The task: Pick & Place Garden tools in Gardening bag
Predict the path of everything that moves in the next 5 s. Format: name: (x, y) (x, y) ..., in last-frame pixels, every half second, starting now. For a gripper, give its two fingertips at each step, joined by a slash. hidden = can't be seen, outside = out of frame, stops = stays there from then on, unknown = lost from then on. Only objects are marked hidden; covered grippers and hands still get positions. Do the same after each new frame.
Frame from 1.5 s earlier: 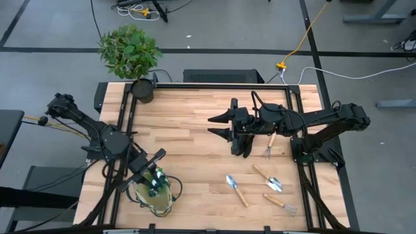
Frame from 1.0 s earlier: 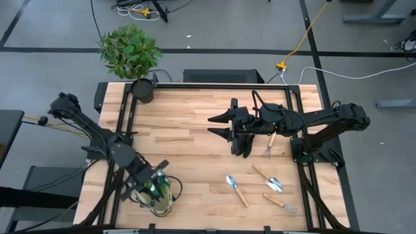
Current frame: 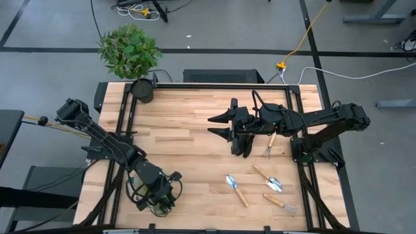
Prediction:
robot's left gripper: (173, 207)/(171, 209) (174, 207)/(171, 209) (174, 207)/(171, 209) (174, 206)/(170, 210) (176, 204)/(171, 209) (179, 190)/(175, 195) (180, 159)/(177, 165) (180, 141)/(178, 147) (182, 133)/(181, 138) (182, 125)/(181, 130) (182, 125)/(181, 130)
robot's right gripper: (208, 129)/(208, 120) (208, 129)/(208, 120) (208, 129)/(208, 121) (208, 129)/(208, 121) (208, 129)/(208, 120) (208, 130)/(208, 121) (209, 130)/(209, 121) (219, 129)/(220, 120) (229, 123)/(230, 115) (234, 125)/(235, 117) (248, 123)/(249, 115)

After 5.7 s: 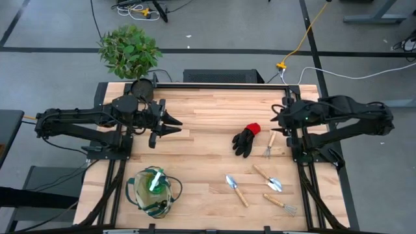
wooden-handled hand rake: (270, 144) (270, 144) (270, 144) (270, 144) (270, 144) (270, 144) (270, 144) (270, 144) (269, 144) (262, 141) (250, 136)
robot's right gripper: (272, 130)/(271, 122) (276, 133)/(274, 125) (276, 138)/(274, 130) (276, 144)/(274, 137) (278, 145)/(274, 139) (277, 145)/(272, 141) (274, 145)/(269, 141) (273, 145)/(270, 142) (273, 146)/(271, 144) (263, 144)/(261, 142) (249, 136)/(248, 134)

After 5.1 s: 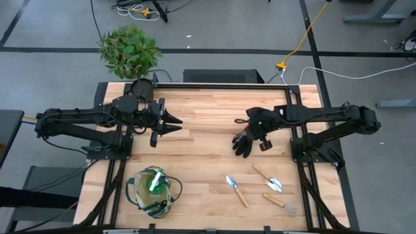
wooden-handled hand rake: (248, 135) (237, 124) (230, 116) (227, 111) (226, 107) (223, 104) (220, 102) (216, 100) (212, 97) (212, 96) (213, 92)
robot's right gripper: (247, 135)/(246, 132) (236, 128)/(236, 125) (231, 121)/(230, 118) (226, 119)/(226, 116) (223, 114)/(223, 111) (225, 107)/(225, 104) (225, 104)/(226, 101) (214, 105)/(215, 103) (210, 100)/(210, 99) (210, 98)/(210, 98) (210, 93)/(211, 95)

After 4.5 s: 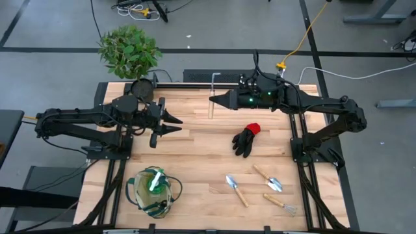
wooden-handled hand rake: (212, 96) (213, 92) (213, 95) (213, 98) (209, 102) (201, 110) (194, 116) stops
robot's left gripper: (182, 123)/(181, 129) (182, 123)/(181, 129) (183, 121)/(182, 127) (182, 119)/(182, 125) (183, 120)/(183, 124) (187, 123)/(187, 125) (188, 125)/(188, 126) (190, 124)/(190, 127) (195, 124)/(195, 128) (197, 130)/(197, 134) (198, 128)/(198, 131)
robot's right gripper: (210, 98)/(210, 98) (210, 93)/(211, 95) (210, 94)/(211, 96) (210, 96)/(210, 97) (208, 105)/(208, 107) (197, 115)/(198, 116) (191, 117)/(192, 118) stops

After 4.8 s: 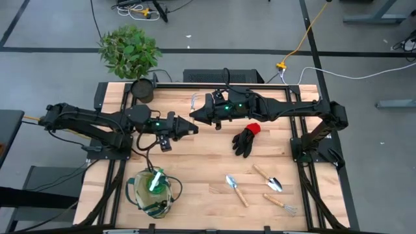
wooden-handled hand rake: (192, 114) (192, 115) (192, 115) (192, 115) (192, 115) (191, 115) (191, 116) (189, 117) (183, 120) (177, 123) (168, 134)
robot's left gripper: (198, 129)/(198, 132) (198, 128)/(198, 131) (198, 128)/(198, 129) (198, 128)/(198, 129) (198, 126)/(198, 127) (198, 129)/(198, 130) (198, 129)/(198, 131) (193, 127)/(193, 130) (193, 126)/(193, 130) (185, 119)/(185, 123) (168, 120)/(168, 124)
robot's right gripper: (190, 115)/(191, 117) (190, 115)/(191, 117) (190, 116)/(191, 118) (190, 116)/(191, 117) (189, 114)/(191, 119) (197, 108)/(200, 113) (214, 93)/(216, 95) (217, 96)/(218, 95) (218, 97)/(218, 97) (221, 100)/(221, 100) (230, 119)/(230, 119)

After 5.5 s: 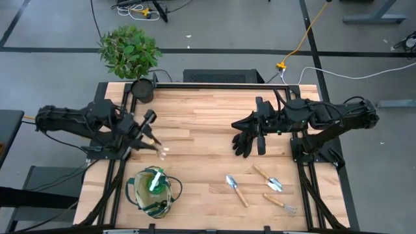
wooden-handled hand rake: (157, 149) (157, 174) (157, 195) (158, 205) (158, 205) (158, 205) (158, 204) stops
robot's left gripper: (161, 146)/(159, 149) (168, 172)/(164, 176) (164, 198)/(160, 201) (164, 213)/(160, 215) (161, 216)/(157, 218) (165, 213)/(159, 217) (165, 210)/(160, 214) (169, 201)/(159, 209) (166, 204)/(160, 208) (162, 206)/(159, 209) (164, 201)/(160, 203)

